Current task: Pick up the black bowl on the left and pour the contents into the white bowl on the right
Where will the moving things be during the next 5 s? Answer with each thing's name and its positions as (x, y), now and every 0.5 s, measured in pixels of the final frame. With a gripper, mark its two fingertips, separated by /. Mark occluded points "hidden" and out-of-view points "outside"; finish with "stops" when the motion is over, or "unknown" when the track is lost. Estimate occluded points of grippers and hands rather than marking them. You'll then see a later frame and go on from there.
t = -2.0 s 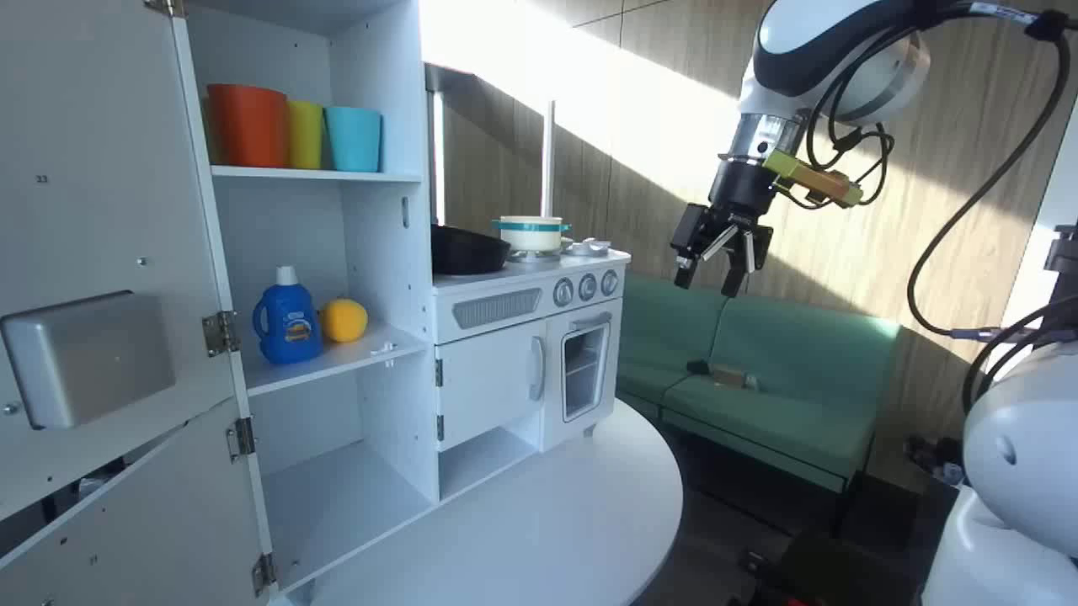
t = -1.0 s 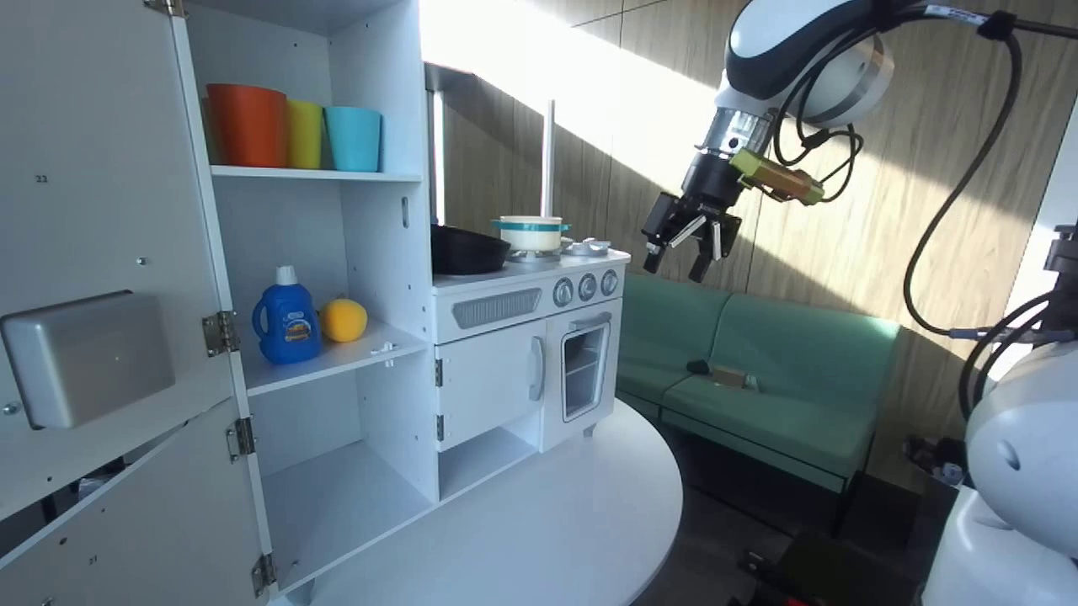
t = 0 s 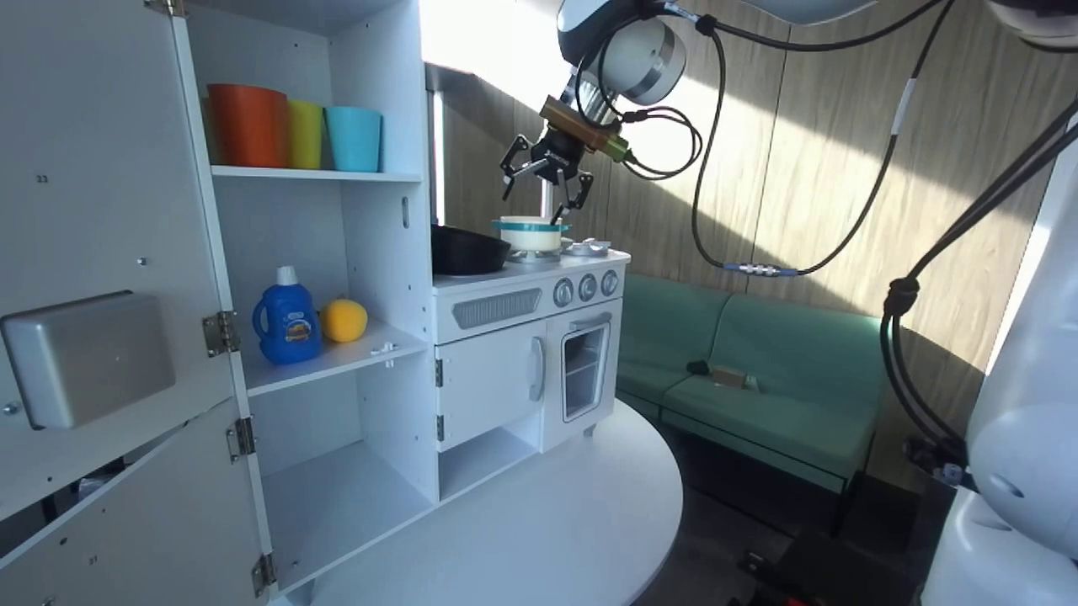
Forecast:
black bowl: (461, 249) (461, 249) (461, 249) (454, 245) (451, 240) (451, 238) (456, 229) (459, 230) (463, 218) (474, 195) (497, 182)
gripper: (553, 223)/(509, 201) (521, 237)/(476, 213) (515, 254)/(470, 234) (500, 257)/(480, 248) (497, 250)/(494, 248) (497, 248)/(493, 246) (500, 236)/(496, 234) (503, 236)/(499, 234) (511, 218)/(507, 217) (523, 197)/(519, 195) (550, 164)/(546, 162)

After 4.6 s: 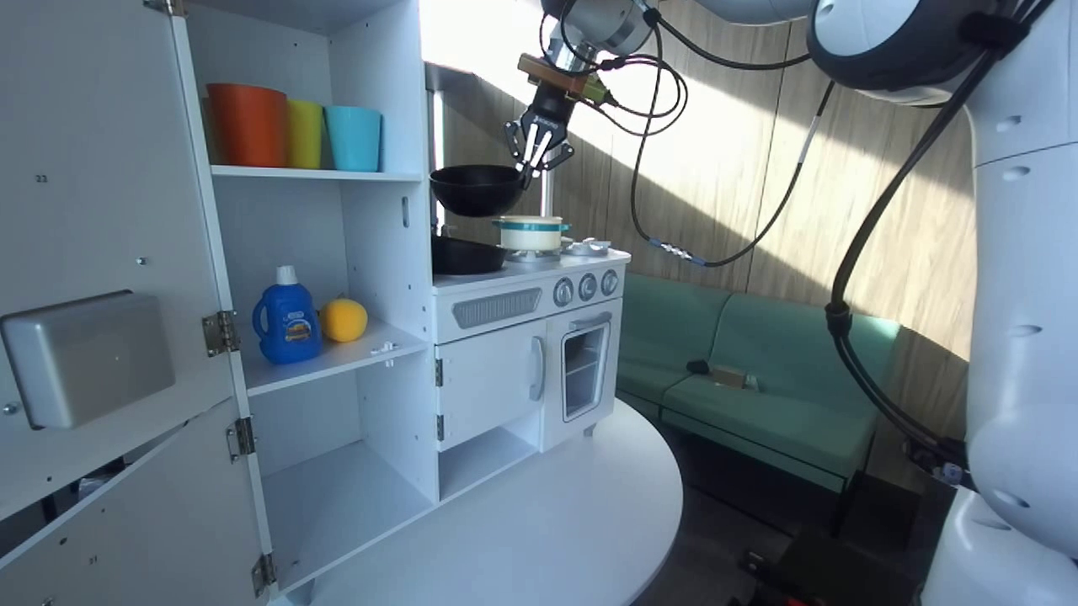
black bowl: (477, 190) (502, 180) (527, 170) (547, 163) (544, 169) stops
gripper: (527, 190)/(523, 189) (557, 159)/(554, 158) (585, 153)/(582, 152) (593, 163)/(590, 162) (593, 167)/(589, 166) (587, 172)/(583, 171) (583, 169)/(580, 169) (580, 160)/(577, 160) (575, 153)/(572, 154) (579, 152)/(576, 153) (584, 142)/(581, 143)

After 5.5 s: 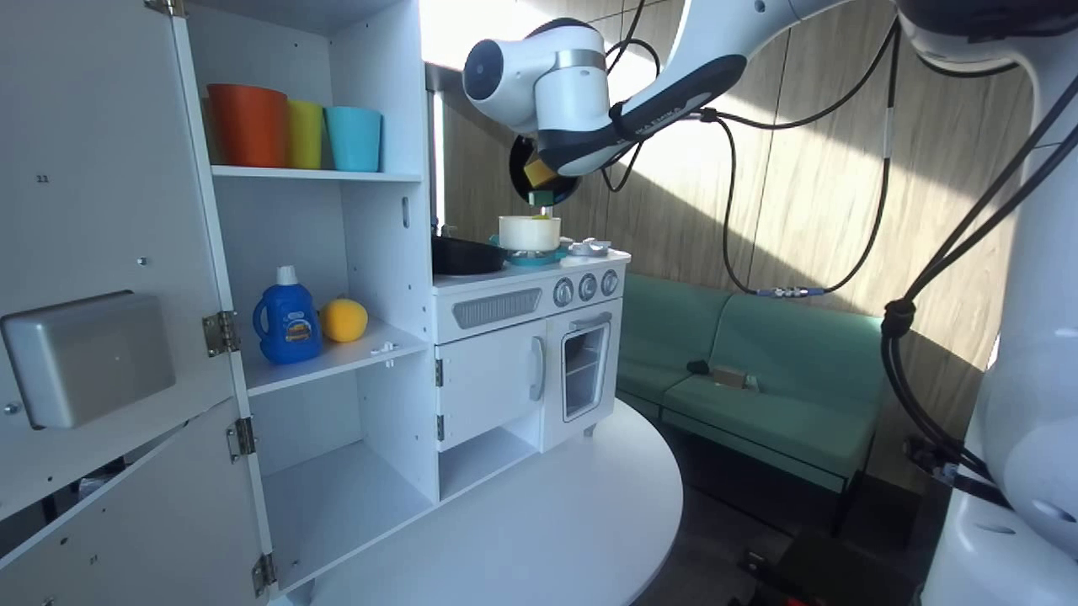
black bowl: (544, 170) (541, 173) (549, 159) (571, 144) (576, 148) (576, 169) (583, 185) (588, 205) (589, 213) (586, 216) (583, 221)
gripper: (580, 136)/(577, 138) (577, 138)/(574, 140) (585, 123)/(582, 125) (613, 118)/(609, 118) (620, 142)/(616, 142) (617, 170)/(614, 169) (622, 188)/(619, 187) (627, 204)/(624, 203) (629, 208)/(626, 208) (625, 209)/(623, 209) (621, 211)/(618, 210)

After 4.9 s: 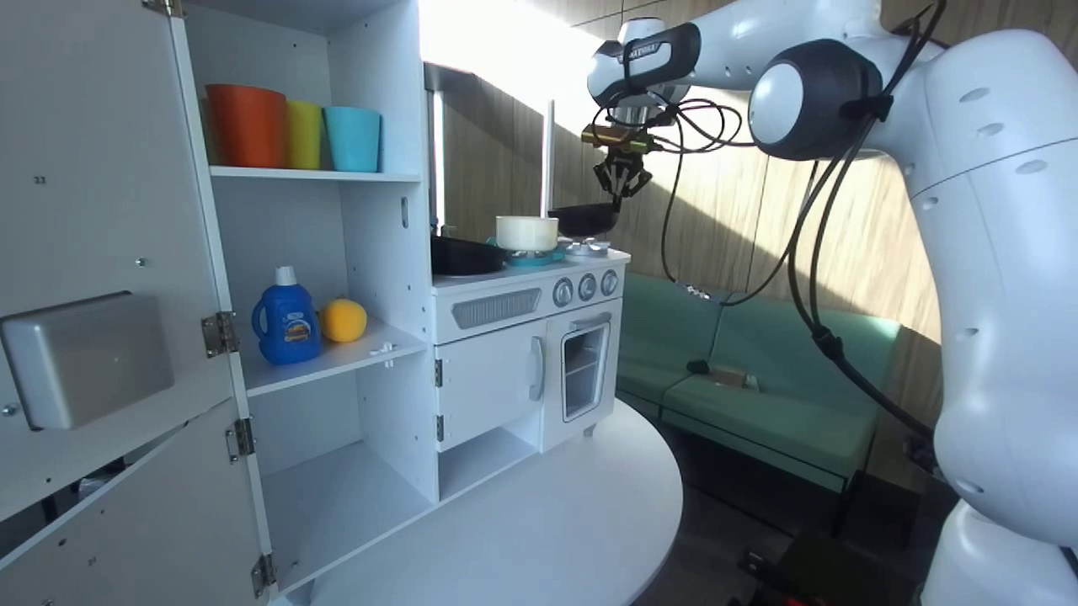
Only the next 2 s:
gripper: (622, 211)/(619, 210) (618, 208)/(601, 204) (612, 199)/(576, 188) (611, 184)/(570, 177) (602, 170)/(559, 165)

